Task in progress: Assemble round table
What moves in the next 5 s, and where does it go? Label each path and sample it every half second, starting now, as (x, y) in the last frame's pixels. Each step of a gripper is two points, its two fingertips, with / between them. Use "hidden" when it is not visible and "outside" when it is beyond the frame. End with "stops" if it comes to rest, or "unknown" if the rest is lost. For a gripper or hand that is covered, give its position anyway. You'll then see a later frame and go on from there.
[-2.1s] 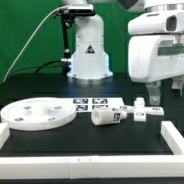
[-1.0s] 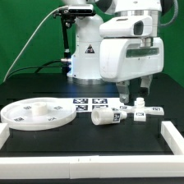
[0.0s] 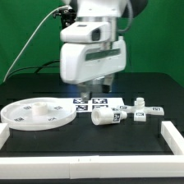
white round tabletop: (39, 114) (39, 114) (39, 114) (39, 114) (39, 114) (37, 114) (38, 101) (48, 99) (63, 111) (75, 126) (95, 140)
gripper: (86, 100)/(102, 93) (79, 100)/(97, 94) (52, 99)/(71, 92) (33, 104)/(52, 97) (27, 115)/(47, 108) (30, 115)/(43, 110) (32, 102)/(44, 97) (42, 94)/(57, 89) (57, 111)/(74, 106) (63, 124)/(79, 118) (82, 141)/(99, 135)

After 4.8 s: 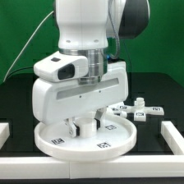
white round tabletop: (85, 137) (110, 143) (118, 143) (123, 142) (123, 141) (123, 140) (122, 140) (122, 139) stops
white cylindrical table leg: (108, 116) (108, 116) (108, 116) (108, 116) (108, 116) (108, 116) (108, 116) (108, 115) (110, 113) (111, 112) (111, 112)
gripper: (77, 135)/(93, 129) (99, 143)/(115, 138) (114, 142)/(130, 137) (112, 141)/(128, 136) (114, 139)/(130, 136) (114, 138)/(130, 135) (112, 138)/(128, 135) (113, 136)/(129, 133) stops

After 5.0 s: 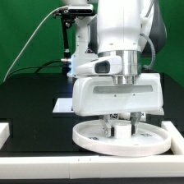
gripper: (113, 136)/(129, 134) (113, 135)/(129, 133) (112, 136)/(129, 134) (109, 138)/(132, 135) (104, 114)/(132, 111) (107, 110)/(135, 108) (110, 101)/(135, 98) (109, 103)/(129, 100) (107, 106)/(122, 101) (106, 110)/(118, 104) (106, 113)/(118, 107)

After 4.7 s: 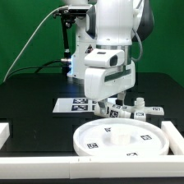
white cylindrical table leg: (111, 111) (109, 111) (107, 112) (106, 112) (108, 112) (108, 112) (108, 112) (107, 110) (96, 105) (85, 104) (76, 107)
gripper: (106, 113)/(118, 107) (109, 111)/(116, 108) (108, 107)/(110, 106) (109, 105)/(109, 105) (108, 107)/(111, 106) (105, 112)/(117, 107) (109, 115)/(120, 110) (111, 114)/(117, 111) (101, 106)/(106, 104) (88, 105)/(95, 103) (82, 107)/(85, 104)

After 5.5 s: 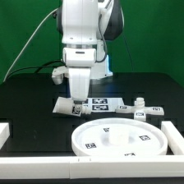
white cylindrical table leg: (72, 107) (72, 108) (71, 110) (70, 111) stops
gripper: (78, 109)/(77, 105) (83, 110)/(75, 106) (82, 109)/(71, 106) (86, 110)/(66, 105) (87, 108)/(66, 102) (93, 95)/(72, 90) (82, 92)/(70, 87) (67, 89)/(71, 83) (60, 90)/(77, 86) (59, 91)/(85, 89) (54, 95)/(80, 95)

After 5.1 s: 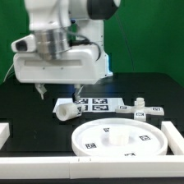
white cylindrical table leg: (70, 111) (70, 111) (70, 111) (70, 111) (70, 111) (70, 109) (75, 99) (84, 89) (97, 90) (113, 90) (110, 93)
gripper: (50, 97)/(76, 98) (49, 102)/(71, 104) (50, 99)/(70, 100) (54, 104)/(74, 106) (57, 110)/(76, 113) (60, 111)/(72, 113) (65, 97)/(79, 98) (75, 89)/(90, 88) (82, 89)/(101, 88) (105, 84)/(125, 83) (101, 86)/(122, 86)

